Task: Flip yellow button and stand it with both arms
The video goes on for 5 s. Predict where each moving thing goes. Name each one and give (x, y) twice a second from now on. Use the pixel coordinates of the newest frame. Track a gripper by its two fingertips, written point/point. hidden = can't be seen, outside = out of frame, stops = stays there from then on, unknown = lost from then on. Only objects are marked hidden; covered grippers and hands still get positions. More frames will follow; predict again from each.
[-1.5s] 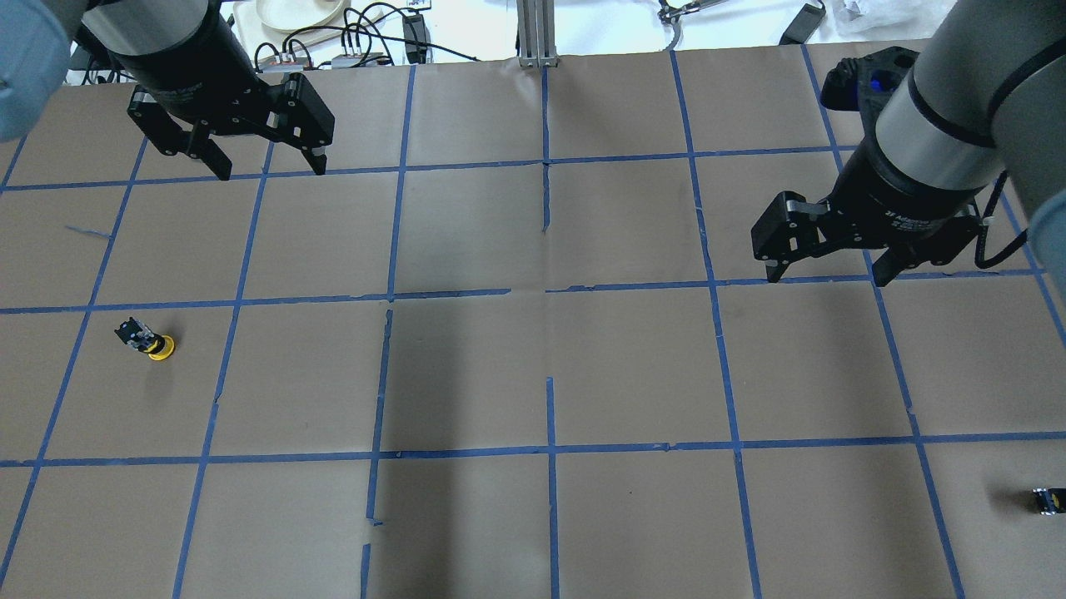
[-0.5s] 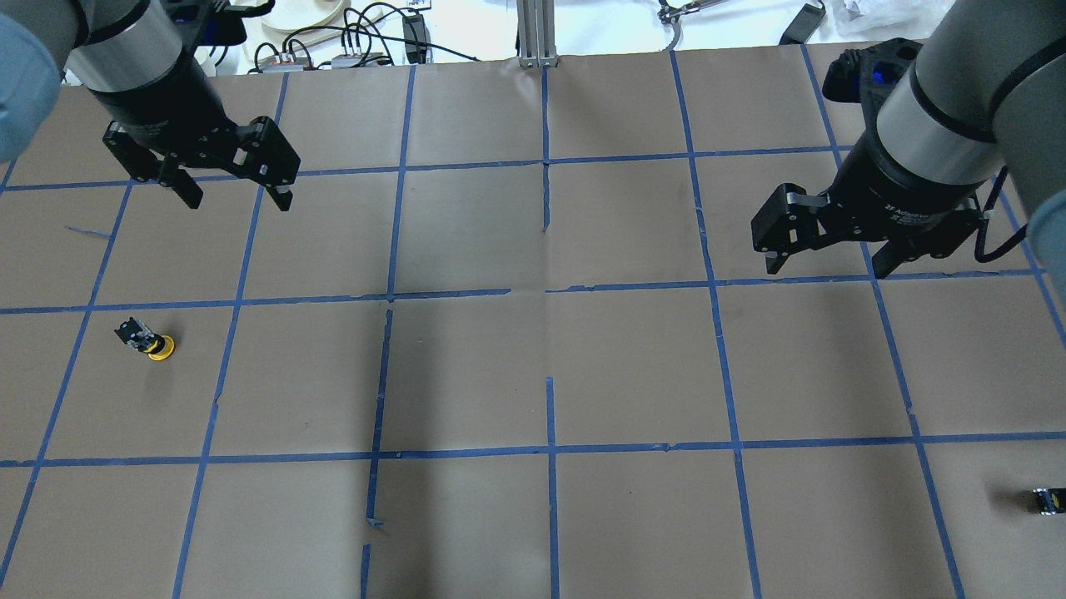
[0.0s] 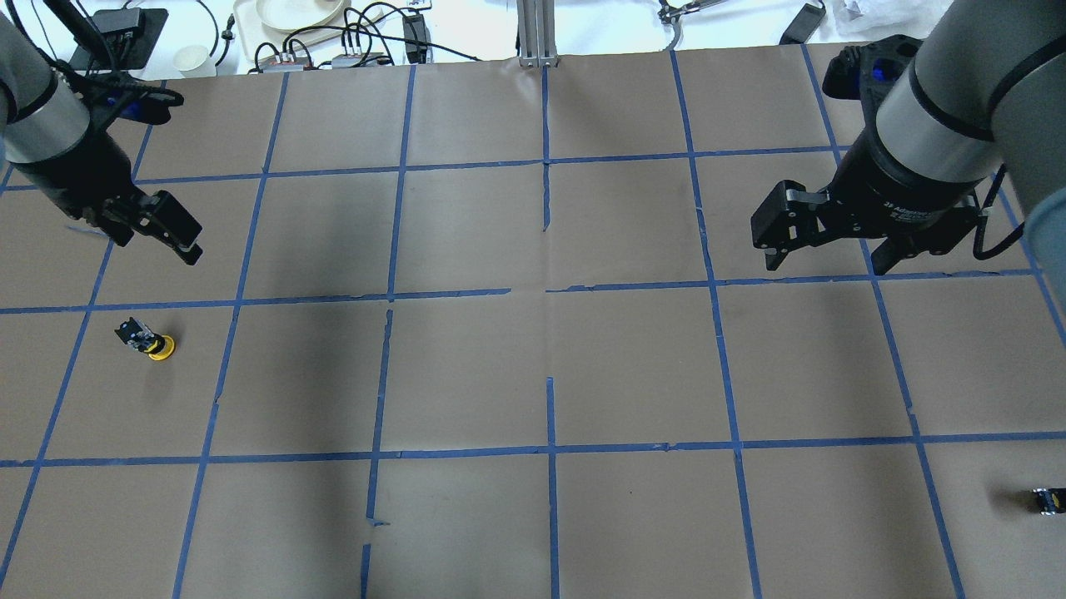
yellow push button: (145, 341) (145, 341) (145, 341) (145, 341) (145, 341) (145, 341) (145, 341) (145, 341) (151, 326) (185, 307) (294, 271)
robot's left gripper: (140, 253)/(201, 268) (102, 292)/(149, 315) (91, 317)/(130, 344) (109, 332)/(146, 358) (132, 326)/(168, 355) (140, 323)/(175, 354) (145, 328)/(175, 357) (144, 338)/(167, 361) (150, 333)/(164, 348) (180, 308)/(195, 320) (292, 284)/(303, 283)
robot's right gripper: (789, 251)/(894, 252) (787, 250)/(892, 251) (786, 248)/(890, 248) (787, 245)/(890, 245) (784, 239)/(887, 240) (782, 239)/(884, 240) (786, 221)/(888, 221) (785, 226)/(887, 226) (787, 229)/(892, 230) (791, 228)/(898, 229) (758, 219)/(862, 241)

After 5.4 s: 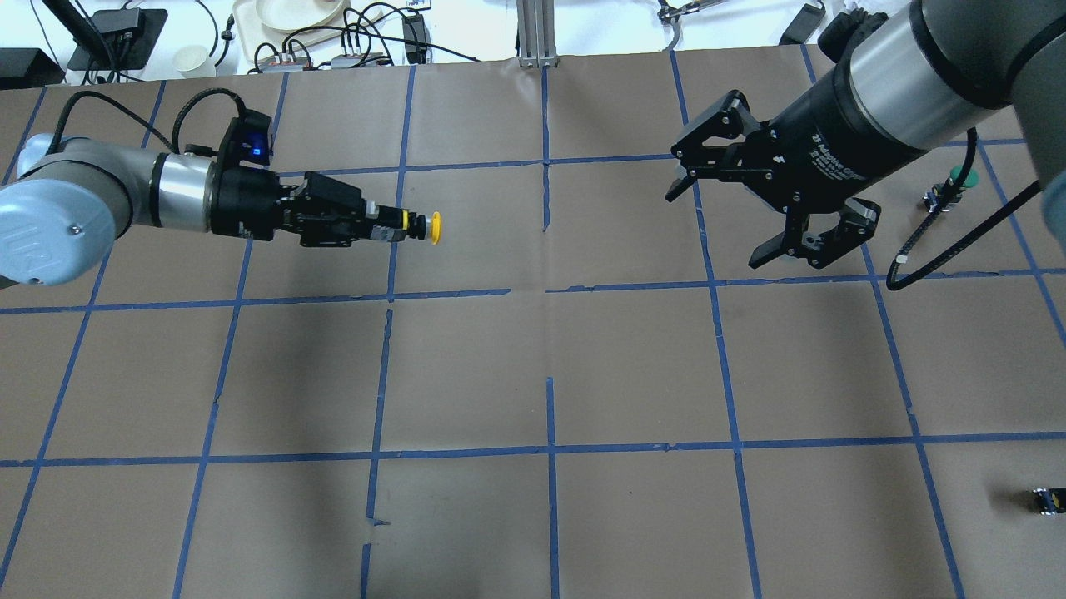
yellow push button: (405, 225) (445, 190) (485, 155) (511, 138) (519, 137) stops
robot's left gripper: (405, 234)/(410, 219) (475, 177)/(475, 152) (493, 150)/(490, 120) (512, 148)/(508, 116) stops
robot's right gripper: (683, 188)/(767, 247) (625, 153)/(688, 240) (615, 92)/(659, 191) (600, 40)/(627, 141) (571, 73)/(599, 171) (563, 93)/(592, 189) (547, 101)/(577, 196) (541, 97)/(569, 187) (532, 112)/(550, 172) (534, 122)/(546, 163) (535, 123)/(546, 161)

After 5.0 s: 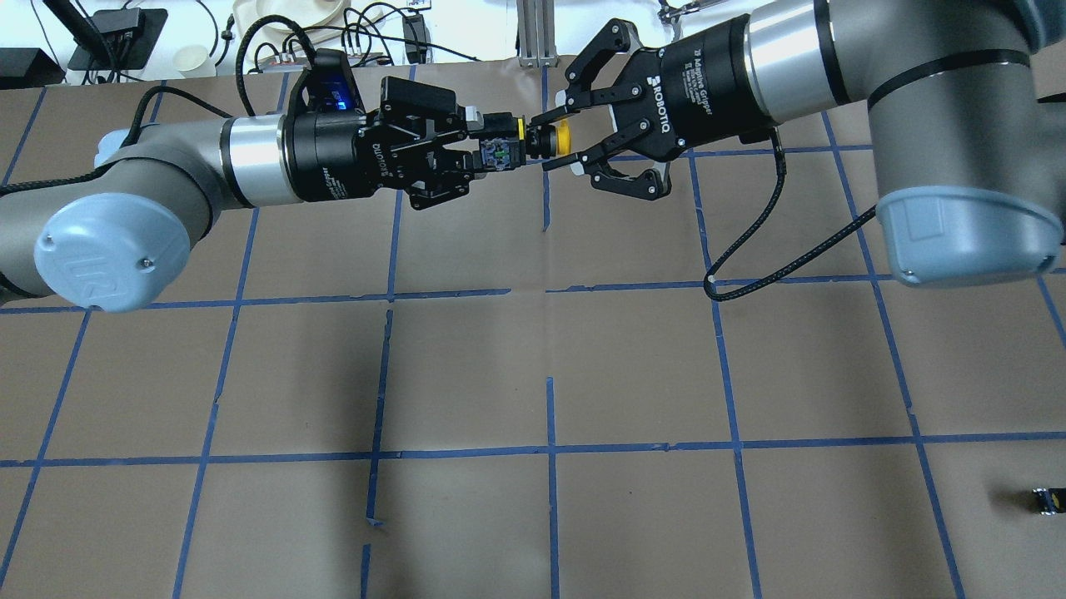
yellow push button: (523, 141) (522, 141) (521, 140) (521, 140) (521, 141) (521, 147) (521, 149) (542, 153) (631, 176) (721, 199) (815, 243)
robot's left gripper: (518, 149)/(515, 116) (518, 148)/(515, 115) (518, 148)/(515, 116) (518, 148)/(515, 116) (518, 147)/(514, 114) (518, 148)/(515, 115) (517, 146)/(514, 113) (509, 160)/(502, 96) (480, 185)/(494, 128) (384, 223)/(432, 201) (265, 213)/(333, 210)
robot's right gripper: (535, 123)/(546, 161) (538, 122)/(550, 162) (541, 89)/(569, 186) (542, 92)/(570, 189) (542, 112)/(565, 193) (539, 127)/(553, 179) (538, 130)/(550, 175) (548, 125)/(559, 168) (620, 90)/(630, 133) (739, 141)/(758, 173) (853, 219)/(883, 239)

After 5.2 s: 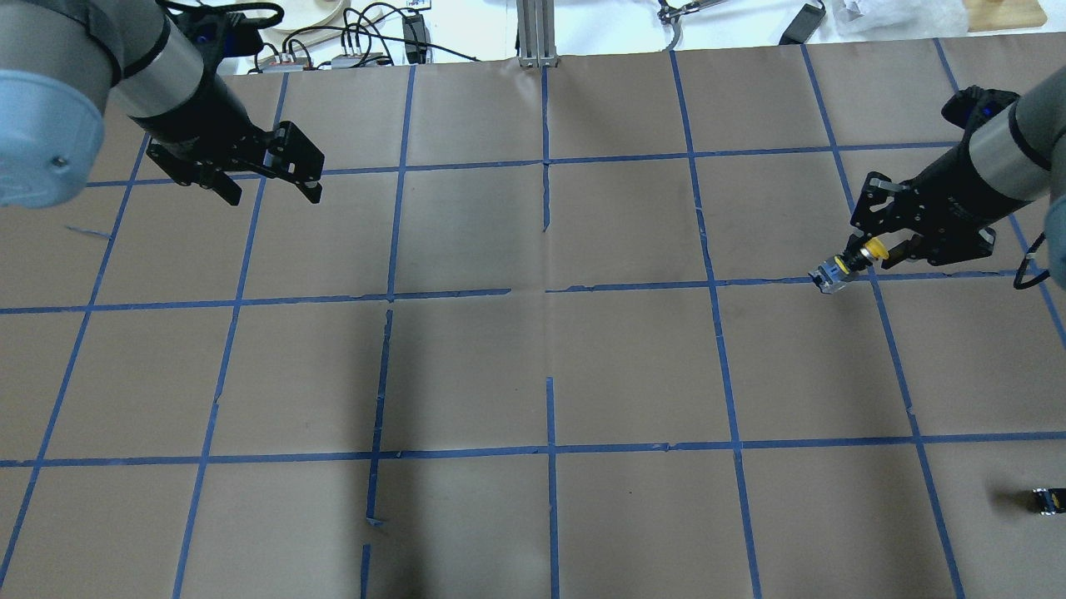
yellow push button: (848, 265) (912, 283) (960, 290) (978, 300) (996, 314) (1008, 322) (1000, 327) (995, 329) stops
robot's left gripper: (248, 204)/(320, 199) (226, 184)/(307, 179) (208, 182)/(295, 175) (195, 175)/(286, 164) (194, 191)/(286, 180) (193, 195)/(285, 185) (185, 191)/(279, 181) (180, 188)/(274, 178) stops
robot's right gripper: (875, 233)/(908, 248) (944, 249)/(977, 249) (996, 264)/(1021, 246) (1019, 282)/(1029, 256) (1040, 302)/(1043, 274) (1060, 311)/(1061, 281) (1049, 318)/(1049, 289) (1043, 318)/(1043, 287) (1054, 331)/(1059, 266) outside (1051, 291)/outside

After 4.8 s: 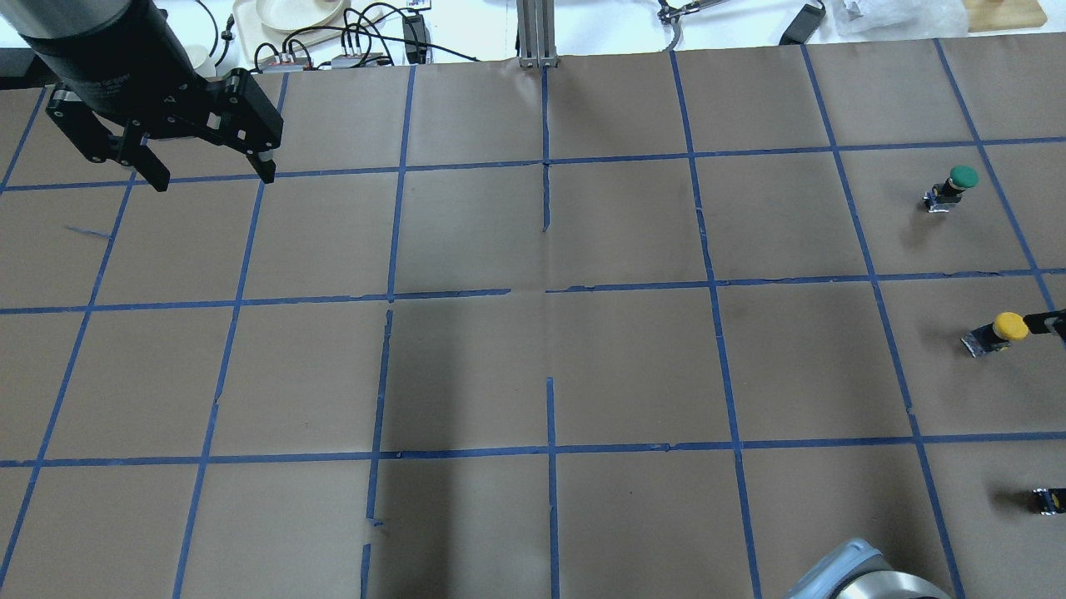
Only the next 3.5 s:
robot's right gripper: outside (1006, 271)/outside (961, 234)/(1050, 242) (875, 221)/(971, 243) (783, 238)/(882, 265) (747, 262)/(849, 278) (784, 255)/(890, 276) (796, 221)/(905, 246)

